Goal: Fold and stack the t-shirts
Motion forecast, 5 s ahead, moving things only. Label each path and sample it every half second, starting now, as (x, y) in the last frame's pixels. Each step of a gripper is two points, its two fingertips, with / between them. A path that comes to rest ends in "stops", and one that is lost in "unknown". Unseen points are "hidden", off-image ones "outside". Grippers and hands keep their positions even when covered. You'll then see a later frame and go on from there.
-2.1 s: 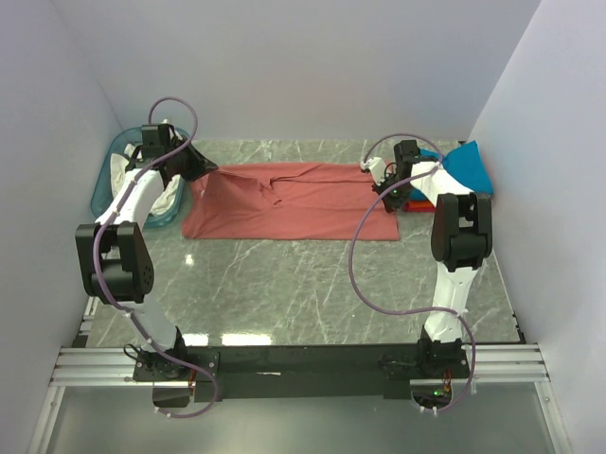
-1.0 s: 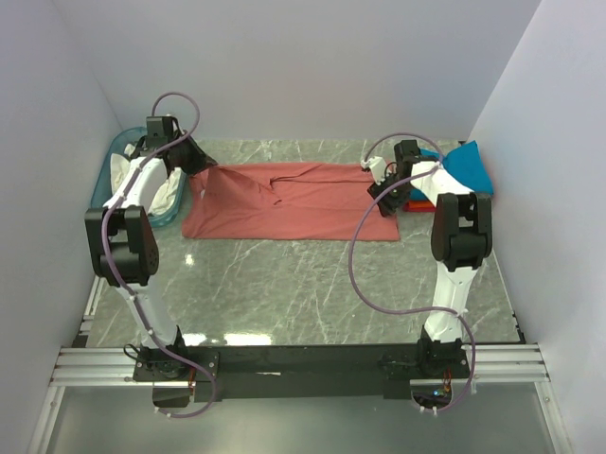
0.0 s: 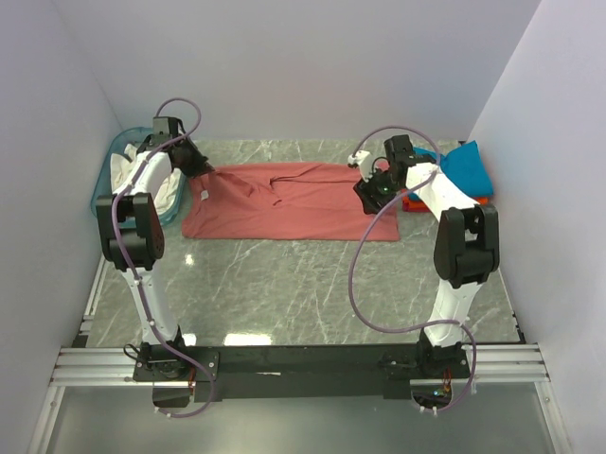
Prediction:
robot's left gripper: (213, 169)/(213, 169) (211, 177)/(211, 177) (209, 173)/(209, 173) (207, 185)/(207, 185) (191, 182)/(206, 170) (239, 169)/(255, 169) (241, 177)/(251, 180) (244, 182)/(253, 186) (248, 188)/(251, 190) (249, 187)/(249, 187) (252, 169)/(252, 169)
robot's right gripper: (365, 212)/(373, 202) (359, 216)/(366, 205) (355, 218)/(363, 206) (355, 221)/(363, 209) (355, 222)/(362, 209) (354, 224)/(362, 212) stops

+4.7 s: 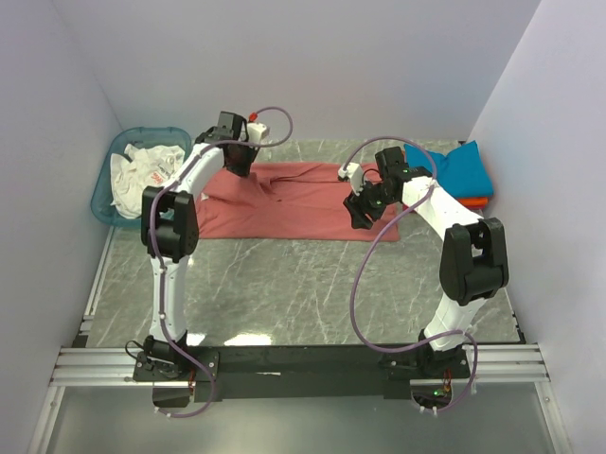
robot's left gripper: (249, 175)/(249, 175) (256, 168)/(256, 168) (264, 177)/(266, 178) (263, 174)/(272, 179) (272, 164)/(279, 168) (257, 164)/(262, 164) (275, 176)/(277, 176) (266, 178)/(270, 178) (262, 178)/(268, 177) (261, 180)/(267, 179) (264, 181)/(265, 181)
robot's right gripper: (352, 227)/(360, 214) (353, 226)/(361, 213) (353, 226)/(361, 213) (353, 226)/(361, 213) (353, 226)/(360, 213) (340, 222)/(348, 209) stops

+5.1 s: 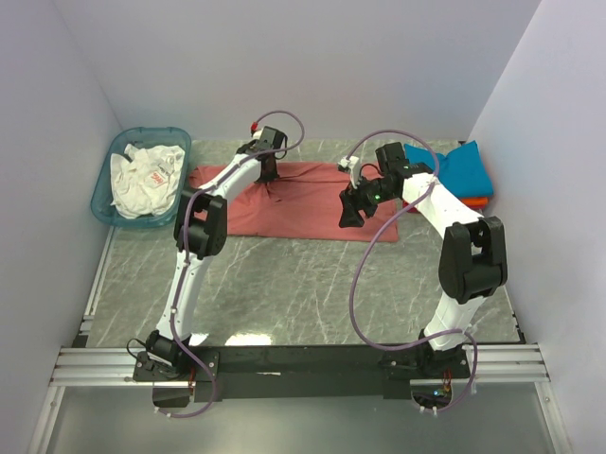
salmon red t-shirt: (292, 201) (292, 201) (292, 201) (292, 201) (292, 201) (292, 201) (292, 201) (292, 201) (292, 201) (300, 213) (308, 226)
robot's left gripper: (265, 180)/(265, 180) (269, 176)/(269, 176) (276, 177)/(276, 177) (274, 185)/(283, 185) (255, 172)/(266, 170) (187, 185)/(215, 173) (178, 245)/(199, 224) (178, 245)/(197, 223) (180, 249)/(199, 227) (199, 259)/(213, 239) (206, 257)/(217, 240)
robot's right gripper: (340, 225)/(347, 212) (340, 225)/(348, 212) (340, 225)/(348, 212) (340, 225)/(348, 211) (341, 225)/(349, 211) (352, 240)/(359, 215) (371, 254)/(373, 233) (376, 242)/(378, 230) (377, 240)/(377, 240) (393, 278)/(393, 278) (388, 286)/(387, 269)

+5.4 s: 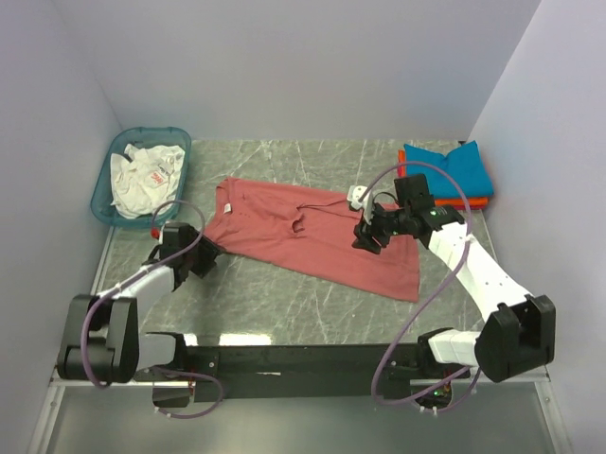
salmon red t-shirt: (315, 236) (316, 230) (317, 224) (313, 221) (309, 219) (308, 220) (306, 221) (299, 233) (299, 239) stops
robot's left gripper: (214, 262)/(223, 248) (212, 236)/(214, 233) (213, 195)/(213, 194) (215, 176)/(216, 175) (190, 155)/(210, 141) (160, 189)/(183, 175) (170, 218)/(193, 205) (182, 230)/(204, 220) (204, 241)/(222, 231) stops
robot's right gripper: (352, 245)/(356, 230) (348, 246)/(352, 231) (345, 233)/(351, 220) (344, 225)/(351, 213) (328, 286)/(331, 269) (331, 300)/(334, 286) (331, 295)/(331, 295) (301, 333)/(299, 320) (381, 306)/(381, 284) (398, 306)/(397, 295) (390, 298)/(389, 289)

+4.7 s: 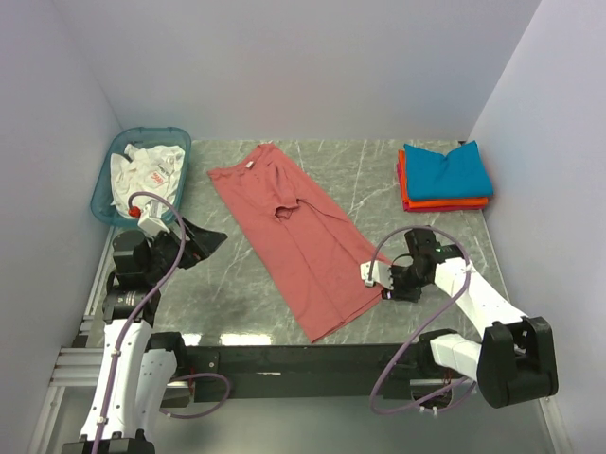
robot's left gripper: (208, 243)/(224, 235) (208, 243)/(225, 235) (209, 243)/(225, 235) (209, 243)/(226, 235) (211, 243)/(227, 236) (215, 244)/(230, 238) (255, 258)/(272, 262) (307, 296)/(324, 317) (322, 317)/(333, 332) (326, 324)/(329, 328) (318, 328)/(318, 328)
robot's right gripper: (394, 299)/(393, 289) (389, 297)/(388, 288) (387, 289)/(387, 286) (386, 288)/(386, 288) (380, 291)/(380, 291) (380, 295)/(380, 295) (380, 287)/(380, 279) (385, 274)/(388, 245) (399, 273)/(398, 250) (399, 278)/(397, 256) (397, 304)/(390, 279)

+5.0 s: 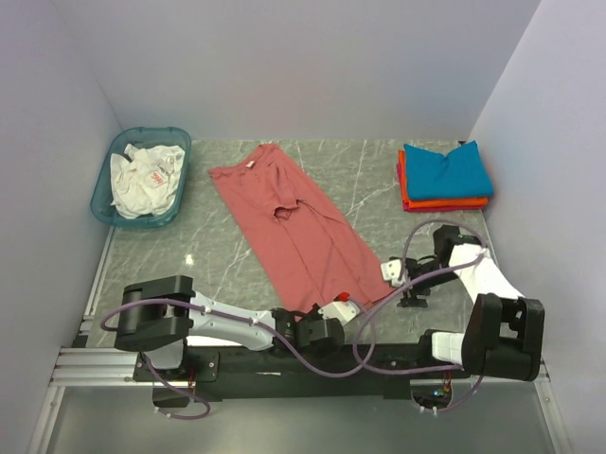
salmon red t-shirt: (298, 239) (297, 240) (296, 239) (290, 226) (283, 213) (281, 207) stops
robot's left gripper: (318, 328)/(318, 328) (317, 327)/(317, 327) (315, 326)/(315, 326) (300, 290)/(300, 290) (264, 235)/(264, 235) (256, 209)/(256, 209) (255, 208)/(255, 208) (254, 210)/(254, 210) (215, 186)/(245, 182) (262, 224)/(287, 242) (255, 256)/(270, 273)
robot's right gripper: (397, 304)/(390, 279) (387, 298)/(377, 278) (378, 287)/(378, 287) (366, 258)/(366, 258) (326, 209)/(326, 209) (312, 186)/(312, 186) (308, 182)/(308, 182) (307, 184)/(307, 184) (302, 173)/(309, 161) (355, 212)/(353, 195) (354, 233)/(350, 214)

